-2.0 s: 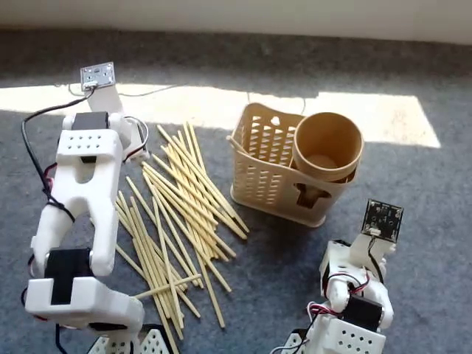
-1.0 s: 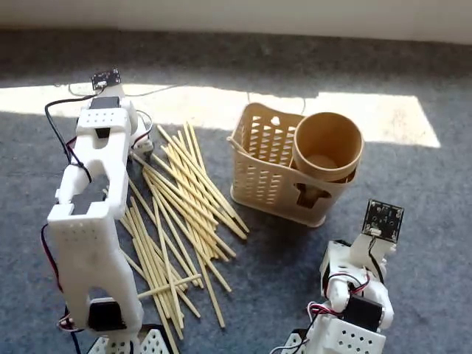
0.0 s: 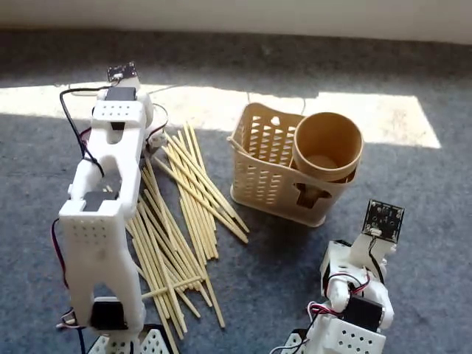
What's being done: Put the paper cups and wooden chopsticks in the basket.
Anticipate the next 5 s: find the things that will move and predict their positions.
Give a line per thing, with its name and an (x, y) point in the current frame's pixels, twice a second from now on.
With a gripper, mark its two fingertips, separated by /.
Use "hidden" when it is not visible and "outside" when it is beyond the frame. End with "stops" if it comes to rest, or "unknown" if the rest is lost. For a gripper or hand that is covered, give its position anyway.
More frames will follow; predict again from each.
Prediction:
wooden chopstick: (161, 203) (158, 199) (156, 195) (163, 167) (198, 121) (211, 97) (222, 84) (233, 83) (246, 111) (264, 142) (263, 142)
left gripper: (145, 163)/(150, 161) (142, 158)/(148, 157) (139, 153)/(145, 152) (143, 109)/(149, 107) (185, 67)/(194, 66) (193, 40)/(204, 39) (200, 22)/(212, 20) (216, 19)/(227, 18) (219, 27)/(231, 27) (220, 32)/(234, 33) (196, 50)/(203, 52)

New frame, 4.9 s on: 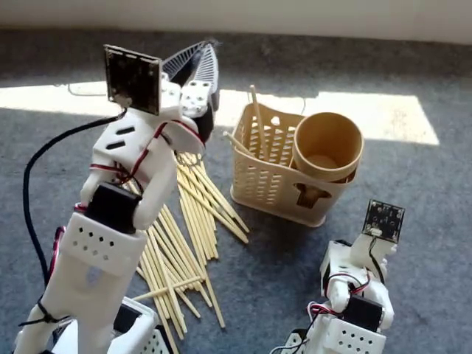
left gripper: (204, 42)/(211, 44) (165, 80)/(171, 81) (127, 119)/(132, 119) (103, 138)/(108, 138) (83, 171)/(87, 170) (73, 210)/(78, 209) (75, 229)/(80, 228) (75, 236)/(80, 235) stops
right gripper: (335, 243)/(341, 243) (335, 243)/(341, 243) (335, 243)/(341, 243) (335, 243)/(341, 243) (335, 243)/(341, 243) (335, 243)/(341, 243) (336, 237)/(343, 237) (320, 228)/(327, 226) (269, 241)/(275, 237) (225, 264)/(231, 258) (206, 277)/(212, 265)

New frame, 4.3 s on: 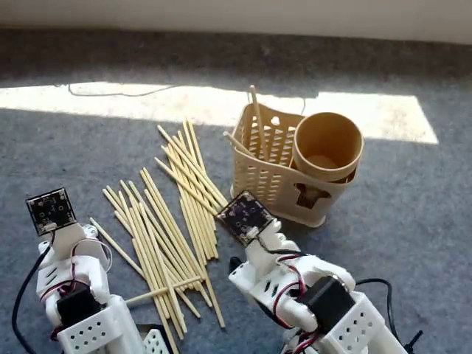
wooden chopstick: (155, 293) (155, 293) (155, 293) (155, 289) (154, 271) (153, 252) (162, 229) (187, 235) (217, 233) (229, 242) (229, 246)
wooden chopstick: (162, 265) (162, 265) (162, 265) (163, 265) (166, 264) (169, 262) (198, 235) (212, 230) (221, 227) stops
right gripper: (232, 260)/(239, 255) (213, 272)/(220, 263) (194, 284)/(201, 270) (180, 292)/(186, 275) (183, 282)/(188, 270) (186, 272)/(190, 265) (212, 263)/(216, 257) (241, 275)/(246, 269) (264, 271)/(268, 265) (273, 280)/(279, 270) (270, 278)/(281, 264)

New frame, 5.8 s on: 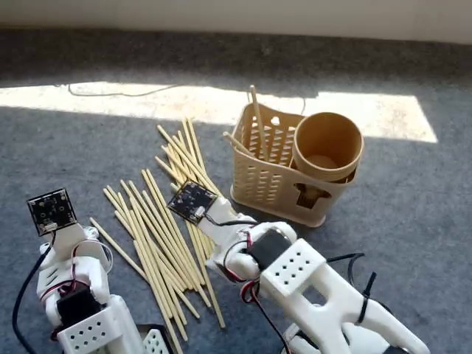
wooden chopstick: (229, 247) (229, 247) (222, 254) (211, 245) (211, 221) (214, 194) (218, 168) (237, 131) (258, 101) (262, 104) (258, 123)
right gripper: (216, 258)/(228, 242) (215, 254)/(227, 238) (215, 255)/(221, 246) (210, 248)/(214, 242) (210, 224)/(216, 219) (212, 197)/(219, 193) (213, 170)/(223, 167) (232, 122)/(244, 121) (253, 90)/(265, 91) (257, 95)/(267, 96) (253, 115)/(263, 116)

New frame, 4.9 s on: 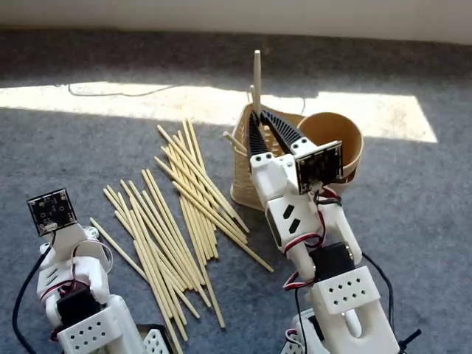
wooden chopstick: (258, 120) (264, 136) (278, 147) (288, 149) stops
left gripper: (74, 235)/(79, 234) (74, 236)/(79, 234) (78, 246)/(83, 244) (83, 260)/(88, 258) stops
right gripper: (253, 112)/(263, 113) (254, 123)/(268, 120) (256, 136)/(278, 128) (254, 165)/(275, 154) (244, 191)/(263, 178) (223, 215)/(242, 200) (207, 222)/(224, 207) (196, 219)/(212, 204) (196, 215)/(210, 200) (197, 211)/(206, 201) (198, 212)/(204, 206)

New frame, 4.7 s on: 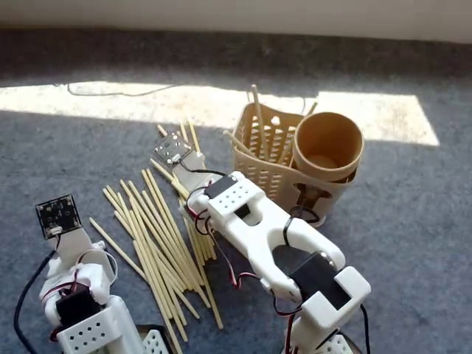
wooden chopstick: (221, 228) (220, 234) (216, 239) (212, 243) (212, 243) (215, 250) (198, 219) (173, 184) (208, 115) (247, 101) (269, 111)
wooden chopstick: (196, 202) (199, 209) (192, 215) (185, 222) (189, 221) (187, 217) (173, 178) (153, 135) (207, 78) (255, 64) (279, 70)
right gripper: (198, 210)/(204, 204) (198, 214)/(204, 207) (194, 223)/(199, 216) (190, 232)/(195, 224) (191, 230)/(197, 223) (192, 229)/(197, 222) (179, 201)/(189, 193) (158, 166)/(170, 159) (204, 81)/(220, 79) (246, 72)/(261, 70) (267, 88)/(281, 86)

